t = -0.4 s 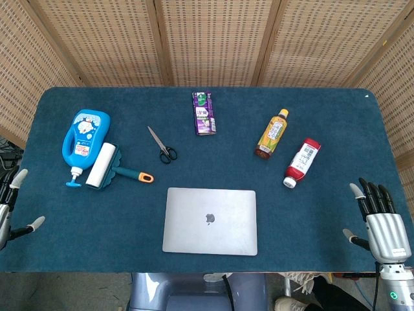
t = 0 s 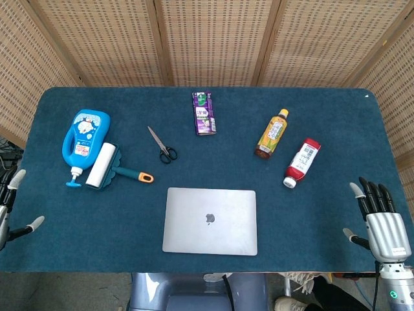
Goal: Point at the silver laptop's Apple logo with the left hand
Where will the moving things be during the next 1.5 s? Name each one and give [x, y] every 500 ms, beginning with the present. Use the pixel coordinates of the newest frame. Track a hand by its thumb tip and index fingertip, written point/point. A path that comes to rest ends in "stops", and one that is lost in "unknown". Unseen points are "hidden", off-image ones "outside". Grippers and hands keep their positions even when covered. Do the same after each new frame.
left robot hand: [43, 217]/[25, 170] [79, 211]/[90, 181] [131, 225]/[150, 205] [169, 234]/[190, 220]
right robot hand: [343, 229]/[351, 183] [347, 227]/[354, 181] [350, 226]/[357, 180] [351, 225]/[358, 179]

